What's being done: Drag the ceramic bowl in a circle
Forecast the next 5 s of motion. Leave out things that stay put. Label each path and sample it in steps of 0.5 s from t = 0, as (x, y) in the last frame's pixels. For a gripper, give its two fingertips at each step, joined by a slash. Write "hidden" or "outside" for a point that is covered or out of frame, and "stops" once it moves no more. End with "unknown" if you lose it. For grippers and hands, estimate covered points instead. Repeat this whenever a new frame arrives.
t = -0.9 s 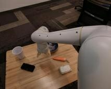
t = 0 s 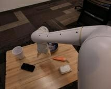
robot's right gripper: (39, 59)/(50, 57) (39, 59)/(50, 57) (39, 59)/(50, 57) (39, 59)/(50, 57) (39, 59)/(50, 57) (39, 59)/(50, 57) (39, 59)/(50, 57) (40, 58)/(51, 57) (43, 56)/(53, 54) (43, 54)/(53, 51) (38, 53)/(47, 50)

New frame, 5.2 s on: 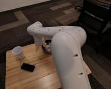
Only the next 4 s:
robot's right gripper: (37, 53)/(46, 49) (37, 50)/(45, 46) (39, 47)/(47, 43) (43, 43)/(50, 39) (53, 43)/(60, 40) (55, 49)/(63, 46) (47, 55)/(56, 51) (36, 55)/(45, 50) (31, 51)/(38, 45)

